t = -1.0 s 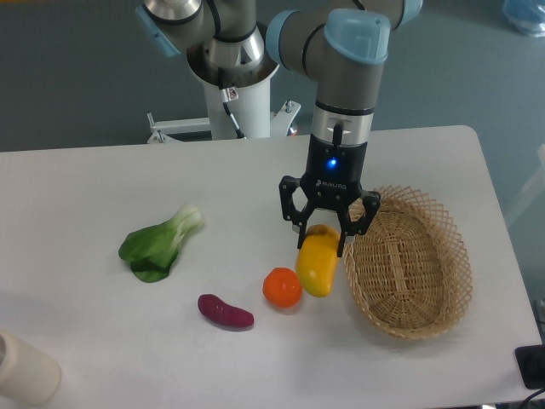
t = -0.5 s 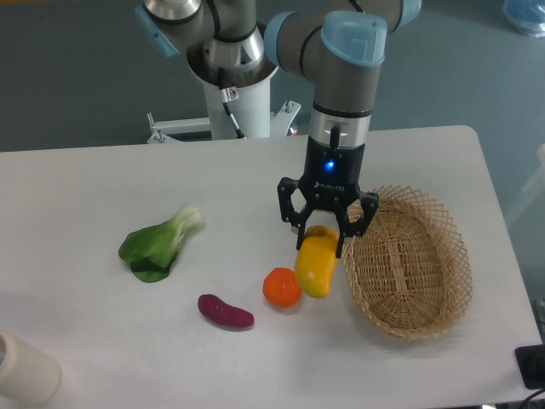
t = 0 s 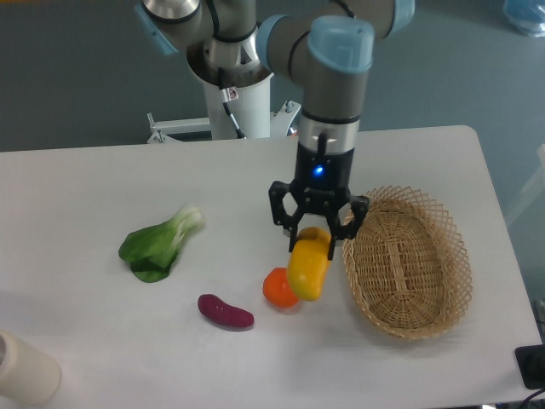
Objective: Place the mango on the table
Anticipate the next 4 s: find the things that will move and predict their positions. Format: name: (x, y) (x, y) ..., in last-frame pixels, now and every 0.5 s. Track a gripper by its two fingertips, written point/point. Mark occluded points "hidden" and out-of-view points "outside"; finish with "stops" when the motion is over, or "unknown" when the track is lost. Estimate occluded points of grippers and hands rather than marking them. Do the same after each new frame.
yellow mango: (309, 263) (273, 265) (238, 267) (199, 302) (161, 337) (158, 337) (156, 336) (155, 339) (155, 343)
gripper: (328, 258)/(299, 251) (283, 277)/(257, 271) (255, 258)/(232, 249) (210, 293)/(187, 284) (176, 327)/(152, 321) (169, 328)/(144, 321) (170, 328)/(144, 321) (173, 330)/(142, 321) (181, 330)/(138, 318)

